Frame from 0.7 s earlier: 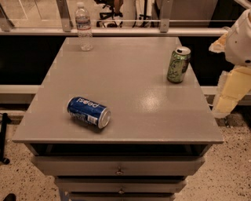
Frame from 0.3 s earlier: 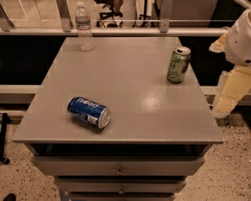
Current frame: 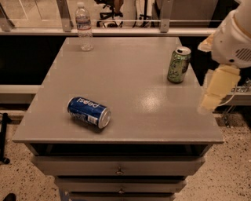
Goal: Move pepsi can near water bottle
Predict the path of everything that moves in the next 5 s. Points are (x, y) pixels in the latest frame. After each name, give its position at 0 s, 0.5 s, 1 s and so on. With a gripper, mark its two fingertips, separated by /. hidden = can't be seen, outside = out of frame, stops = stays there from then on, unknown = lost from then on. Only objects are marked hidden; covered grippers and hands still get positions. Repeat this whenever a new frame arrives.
blue Pepsi can: (89, 112) (89, 112) (89, 112) (89, 112) (89, 112) (88, 110) (93, 104) (99, 96) (102, 87) (103, 76) (102, 63)
robot gripper with yellow fingers: (203, 112)/(204, 93) (162, 112)/(165, 92) (130, 118)/(136, 96) (103, 126)/(111, 101) (88, 133)/(97, 107) (90, 126)/(97, 107) (96, 119)/(102, 102) (103, 112)/(108, 95) (106, 102)/(111, 86) (106, 90)/(111, 75) (105, 75)/(109, 62)

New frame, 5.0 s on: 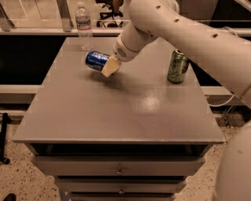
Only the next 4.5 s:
blue Pepsi can: (102, 63) (99, 57) (96, 52) (95, 52) stops
robot gripper with yellow fingers: (105, 75)/(109, 62) (101, 69)/(106, 57) (98, 62)/(102, 51) (96, 62)/(101, 51) (95, 61)/(100, 50) (95, 61)/(100, 50) (93, 62)/(100, 48) (91, 62)/(98, 46) (99, 59)/(105, 44) (107, 55)/(111, 42)

